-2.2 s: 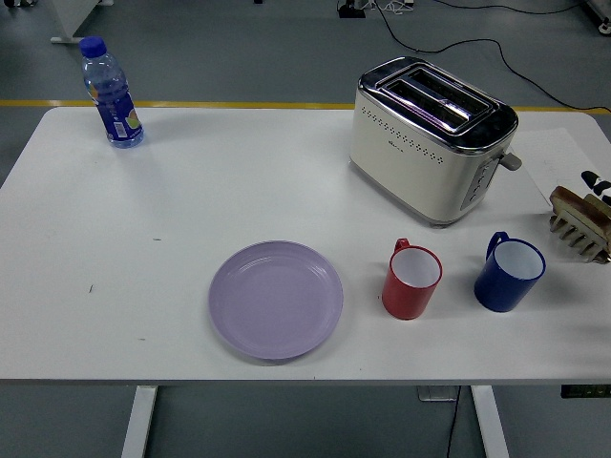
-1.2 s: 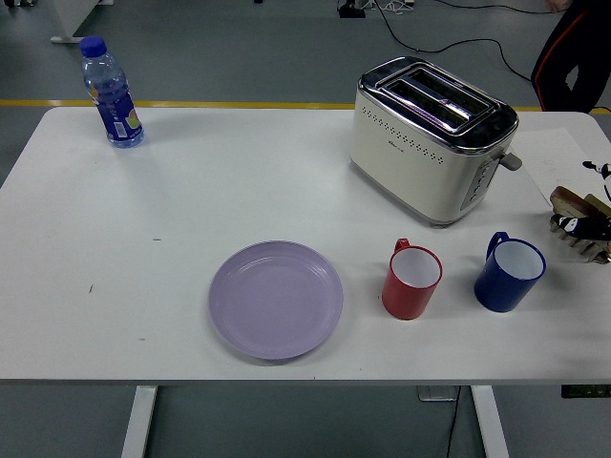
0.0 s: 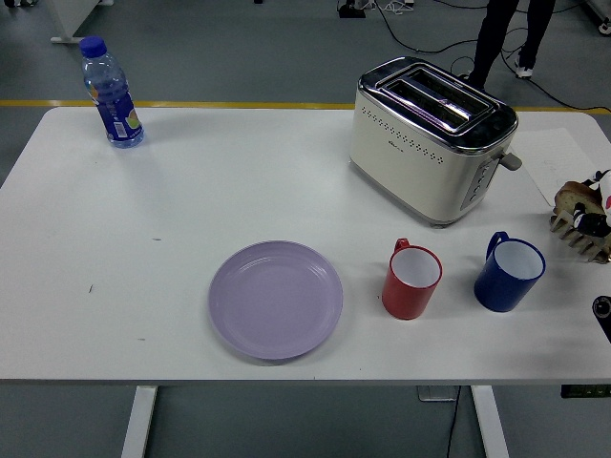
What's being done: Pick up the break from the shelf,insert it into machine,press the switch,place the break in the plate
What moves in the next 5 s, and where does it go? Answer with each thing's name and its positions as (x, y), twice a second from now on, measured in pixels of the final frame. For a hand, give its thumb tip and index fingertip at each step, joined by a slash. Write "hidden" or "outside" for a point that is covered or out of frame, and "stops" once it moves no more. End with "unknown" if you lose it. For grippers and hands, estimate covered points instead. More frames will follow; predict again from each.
slice of bread: (581, 214) (588, 199) (606, 143) (604, 57) (563, 17) (495, 27) (454, 49) (443, 67) (445, 78) (432, 92) (419, 105)
robot hand: (579, 207)/(583, 185) (596, 187)/(601, 168) (609, 128)/(609, 112) (608, 40)/(609, 27) (581, 0)/(583, 0) (506, 1)/(510, 0) (460, 16)/(466, 10) (448, 36)/(453, 23) (450, 48)/(453, 31) (435, 57)/(437, 35) (419, 63)/(422, 32)

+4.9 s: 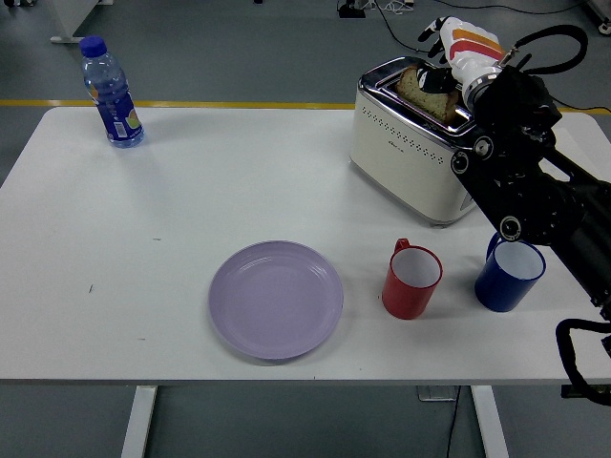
slice of bread: (420, 105) (412, 107) (412, 107) (412, 107) (412, 107) (412, 107) (412, 107) (412, 109) (411, 115) (411, 121) (411, 115)
grey toaster lever: hidden hidden (510, 163) (510, 163) (510, 163) (510, 163) (510, 163) (508, 165) (504, 172) stops
robot hand: (420, 65)/(420, 38) (415, 54)/(428, 6) (495, 1)/(511, 0) (575, 59)/(563, 35) (565, 140)/(554, 119) (541, 169)/(530, 152) (530, 176)/(520, 159) (526, 179)/(514, 164) (520, 186)/(508, 172) (512, 193)/(502, 178) (517, 199)/(507, 185)

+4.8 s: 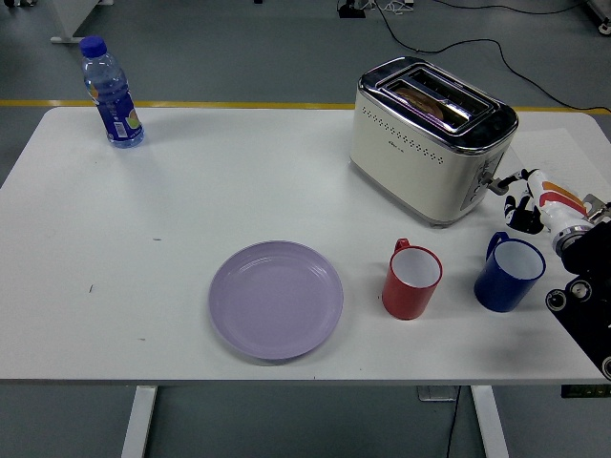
slice of bread: (411, 125) (411, 101) (416, 107) (416, 107) (416, 107) (416, 107) (416, 107) (416, 107) (416, 107) (418, 104) (421, 101)
grey toaster lever: (497, 186) (511, 161) (511, 161) (511, 161) (511, 161) (511, 161) hidden hidden hidden hidden hidden
robot hand: (510, 198)/(499, 184) (527, 199)/(518, 186) (560, 179)/(553, 167) (547, 140)/(573, 104) (498, 89)/(534, 36) (438, 75)/(459, 23) (398, 85)/(417, 34) (402, 96)/(415, 58) (403, 96)/(411, 66) (413, 94)/(419, 69) (421, 88)/(426, 65)

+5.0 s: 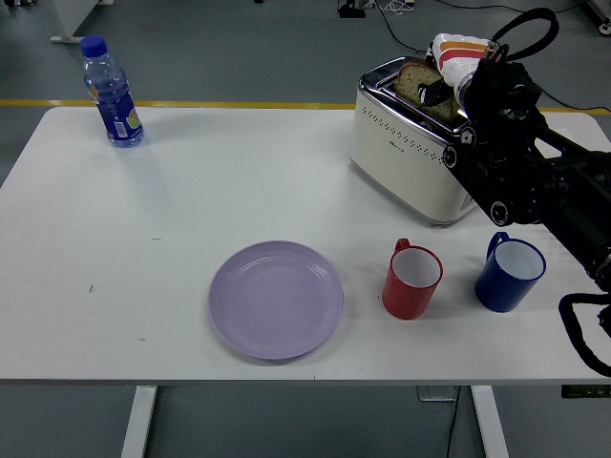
slice of bread: (421, 101) (424, 85) (458, 46) (480, 5) (418, 32) (326, 147) (281, 244) (275, 281) (273, 288) (271, 291) (274, 283)
robot hand: (421, 88)/(426, 65) (424, 65)/(429, 43) (467, 22)/(471, 14) (510, 0)/(516, 0) (457, 0)/(468, 0) (357, 109)/(373, 90) (304, 208)/(319, 188) (296, 249)/(309, 232) (292, 256)/(305, 239) (286, 258)/(295, 240) (284, 253)/(289, 230)

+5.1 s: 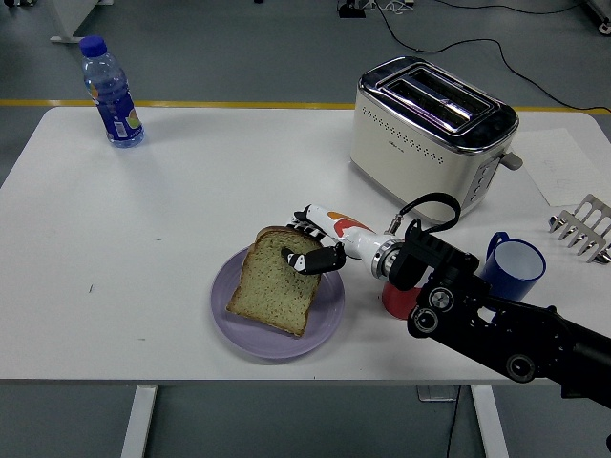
robot hand: (284, 252)/(287, 227) (276, 260)/(279, 224) (278, 246)/(271, 201) (273, 205)/(271, 153) (378, 101)/(354, 72) (490, 37)/(464, 12) outside outside outside outside outside

